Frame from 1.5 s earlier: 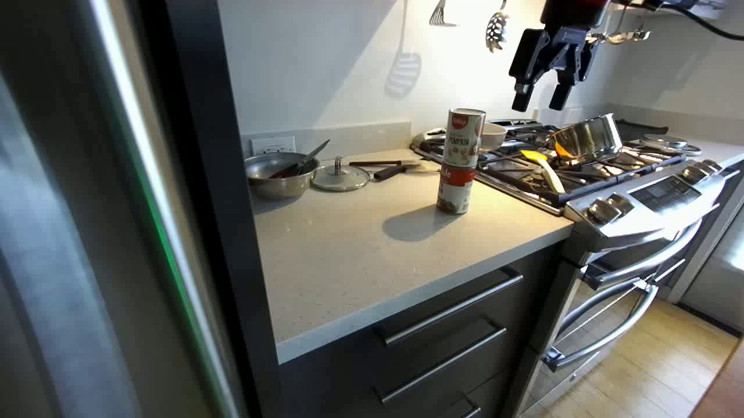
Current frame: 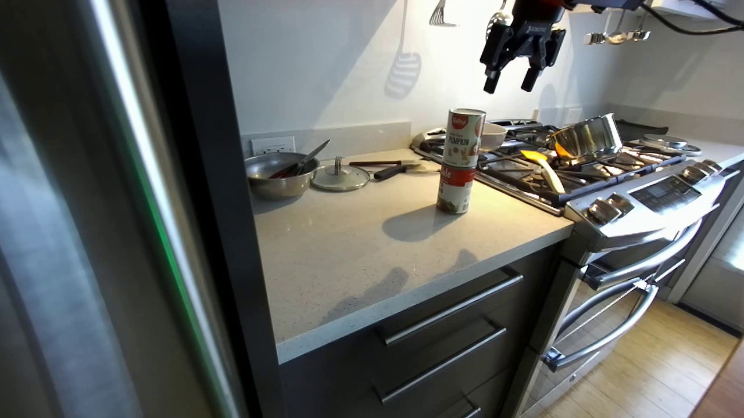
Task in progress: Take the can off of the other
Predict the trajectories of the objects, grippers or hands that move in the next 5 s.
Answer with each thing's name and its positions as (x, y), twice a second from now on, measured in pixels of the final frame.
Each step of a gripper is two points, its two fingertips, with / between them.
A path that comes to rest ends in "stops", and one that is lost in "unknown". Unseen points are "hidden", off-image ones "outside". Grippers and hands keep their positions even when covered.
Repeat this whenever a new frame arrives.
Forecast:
white pumpkin can: (464, 138) (464, 138) (464, 138) (464, 138) (464, 138) (460, 136) (455, 134) (443, 129) (420, 135) (414, 172) (417, 198)
gripper: (524, 91)/(490, 93) (495, 101)/(464, 106) (486, 108)/(458, 112) (482, 112)/(455, 116) (480, 116)/(453, 119) (477, 118)/(454, 121) (474, 118)/(452, 120) (458, 105)/(436, 108) (430, 107)/(407, 110) (422, 149)/(401, 156) (427, 176)/(406, 185)

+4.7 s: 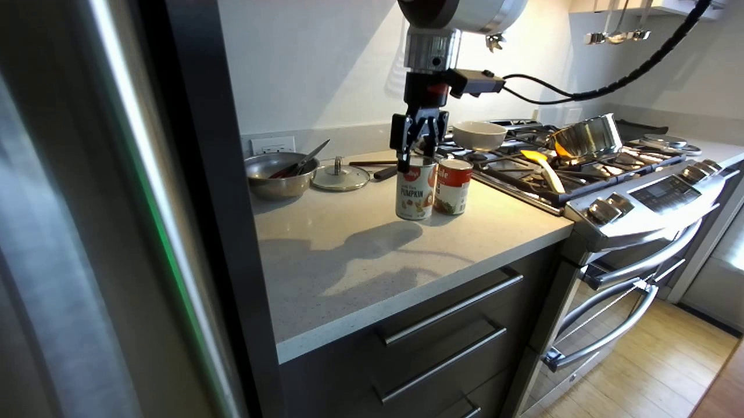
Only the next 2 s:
gripper: (426, 164)/(404, 172) (427, 177)/(405, 186) (429, 161)/(403, 170) (467, 129)/(438, 136) (490, 132)/(461, 138)

